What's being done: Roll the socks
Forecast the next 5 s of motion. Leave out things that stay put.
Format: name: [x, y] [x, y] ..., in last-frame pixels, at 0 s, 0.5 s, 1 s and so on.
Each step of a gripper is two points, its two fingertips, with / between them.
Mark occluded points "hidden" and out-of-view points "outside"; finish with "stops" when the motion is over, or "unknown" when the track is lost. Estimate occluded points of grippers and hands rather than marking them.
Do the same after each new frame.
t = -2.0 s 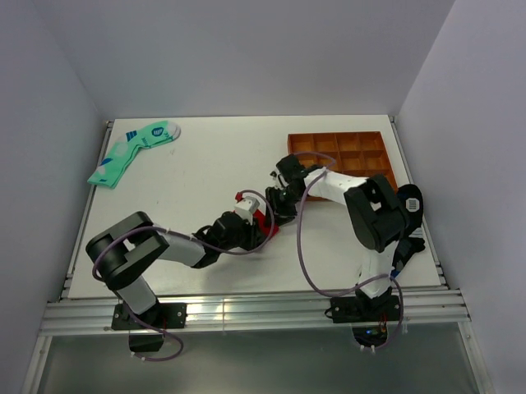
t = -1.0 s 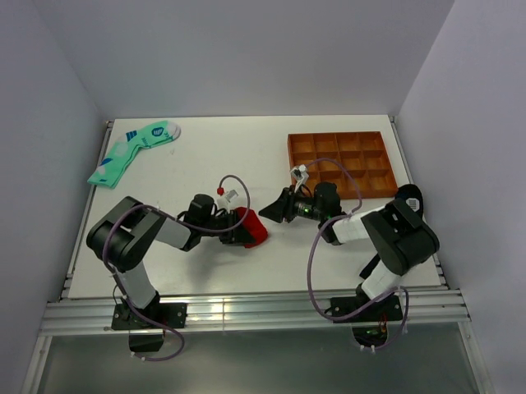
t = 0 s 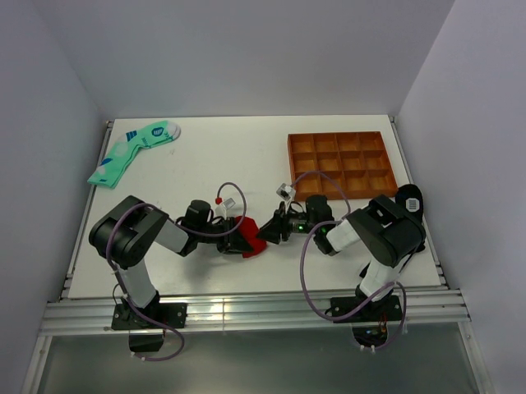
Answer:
red sock: [249, 236] [248, 236] [247, 236] [245, 235] [240, 231] [238, 228] [236, 226] [239, 226] [246, 225] [249, 225] [250, 225]
robot's left gripper: [251, 251]/[253, 250] [250, 251]/[252, 250] [248, 250]/[250, 249] [247, 250]/[249, 249] [243, 245]/[245, 243] [234, 237]/[239, 235] [221, 226]/[229, 225] [221, 234]/[232, 235] [235, 230]/[246, 235] [246, 231]/[256, 238] [246, 229]/[256, 236]
robot's right gripper: [255, 235]/[259, 230] [254, 242]/[258, 236] [252, 244]/[256, 238] [253, 243]/[254, 242] [249, 237]/[249, 237] [245, 234]/[245, 234] [246, 234]/[246, 234] [250, 233]/[251, 233] [255, 232]/[256, 232] [259, 231]/[260, 231] [260, 232]/[261, 231]

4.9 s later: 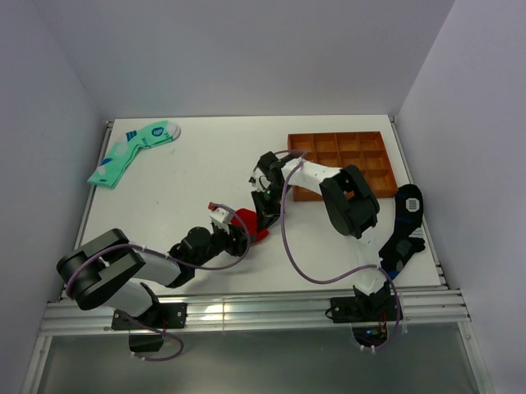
robot's left gripper: [246, 229]/[256, 236] [249, 231]/[258, 238] [250, 232]/[259, 238] [249, 231]/[258, 237] [249, 231]/[258, 236] [252, 230]/[260, 235] [256, 228]/[264, 234] [261, 229]/[264, 231] [261, 227]/[264, 229] [259, 227]/[261, 229] [257, 227]/[259, 228]
robot's right gripper: [260, 232]/[261, 231] [261, 232]/[261, 231] [261, 232]/[262, 231] [261, 232]/[262, 231] [261, 231]/[262, 231] [262, 228]/[263, 228] [264, 226]/[265, 226] [265, 225]/[266, 225] [264, 225]/[267, 225] [259, 224]/[264, 224] [257, 221]/[264, 222]

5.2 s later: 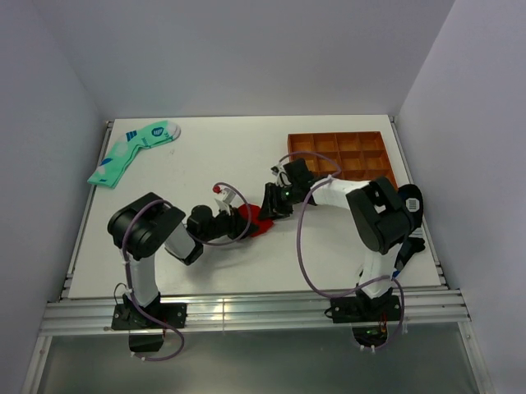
red sock: [255, 220] [254, 221] [252, 226] [250, 232] [248, 237] [245, 240] [242, 241] [241, 241] [240, 240] [241, 238] [242, 235]
robot's left gripper: [256, 227]/[258, 228] [255, 227]/[257, 228] [252, 234]/[253, 234] [248, 243]/[250, 242] [247, 247]/[248, 245] [243, 249]/[245, 247] [240, 249]/[241, 247] [238, 246]/[239, 245] [237, 244]/[238, 242] [235, 241]/[237, 239] [232, 235]/[235, 233]
robot's right gripper: [258, 218]/[265, 219] [261, 203]/[268, 204] [261, 210]/[266, 210] [254, 223]/[257, 219] [249, 238]/[252, 233] [249, 243]/[252, 238] [245, 249]/[248, 243] [242, 251]/[245, 245] [241, 249]/[242, 246] [242, 244]/[244, 243] [244, 239]/[245, 239]

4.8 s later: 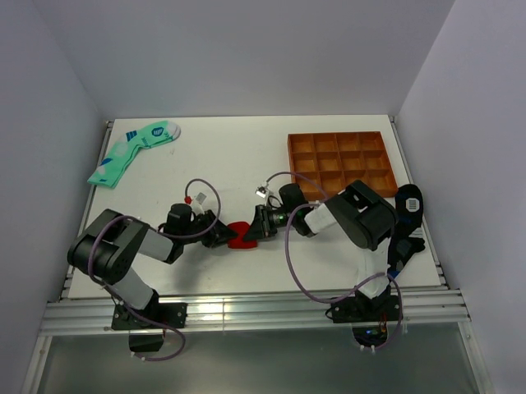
red sock: [242, 236] [242, 235] [244, 235] [251, 233] [256, 232] [258, 232] [260, 232] [260, 232] [262, 232] [264, 231] [268, 229]
robot's left gripper: [234, 236]/[237, 234] [231, 235]/[235, 233] [229, 229]/[236, 229] [238, 239]/[249, 242] [244, 230]/[255, 235] [247, 229]/[258, 235] [258, 232]/[269, 241] [254, 233]/[265, 241] [257, 233]/[266, 239] [261, 233]/[268, 238] [265, 230]/[271, 234]
robot's right gripper: [244, 240]/[246, 239] [245, 239]/[247, 239] [247, 237]/[250, 238] [255, 236]/[258, 236] [258, 234]/[261, 234] [260, 236]/[264, 236] [260, 236]/[264, 236] [260, 236]/[264, 236] [261, 236]/[264, 236] [263, 234]/[266, 234] [264, 229]/[270, 229]

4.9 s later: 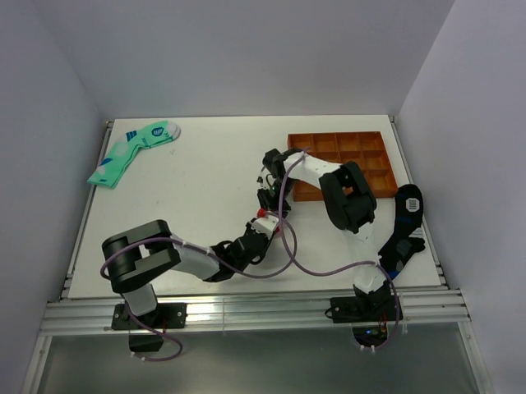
red sock: [267, 229] [272, 225] [279, 224] [283, 223] [284, 222] [284, 222] [280, 222] [283, 223] [284, 224] [287, 224] [289, 225]
robot's left gripper: [264, 231]/[271, 235] [270, 227]/[275, 231] [277, 227]/[281, 230] [281, 225]/[286, 228] [282, 225]/[286, 227] [283, 224]/[287, 226] [282, 223]/[285, 224] [283, 226]/[286, 226] [281, 227]/[284, 227] [284, 227]/[286, 227] [287, 228]/[289, 227]
robot's right gripper: [264, 230]/[269, 230] [260, 218]/[270, 218] [258, 194]/[268, 196] [284, 186]/[294, 190] [302, 210]/[309, 214] [297, 225]/[301, 228] [289, 214]/[293, 217] [276, 208]/[282, 210] [278, 201]/[285, 203] [295, 198]/[302, 202] [299, 222]/[307, 227]

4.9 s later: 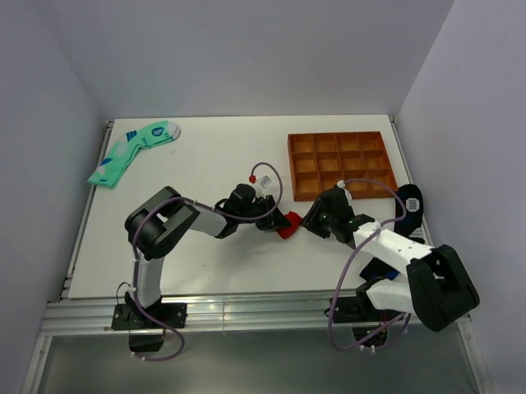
red sock: [288, 225] [289, 225] [288, 226] [285, 227] [283, 229] [282, 230] [281, 231] [278, 232] [276, 233] [279, 230] [284, 228]
robot's left gripper: [286, 228]/[289, 227] [287, 229]/[289, 228] [286, 229]/[288, 228] [284, 231]/[286, 230] [282, 233]/[283, 231] [281, 234]/[282, 232] [279, 235]/[281, 233] [277, 236]/[279, 234] [272, 236]/[276, 232] [266, 236]/[270, 232] [256, 237]/[259, 235]
robot's right gripper: [300, 222]/[308, 227] [293, 226]/[303, 233] [290, 220]/[298, 229] [286, 216]/[293, 224] [284, 217]/[290, 224] [282, 218]/[289, 224] [281, 220]/[287, 224] [281, 222]/[285, 225] [280, 222]/[284, 225] [282, 222]/[286, 225] [286, 217]/[291, 219]

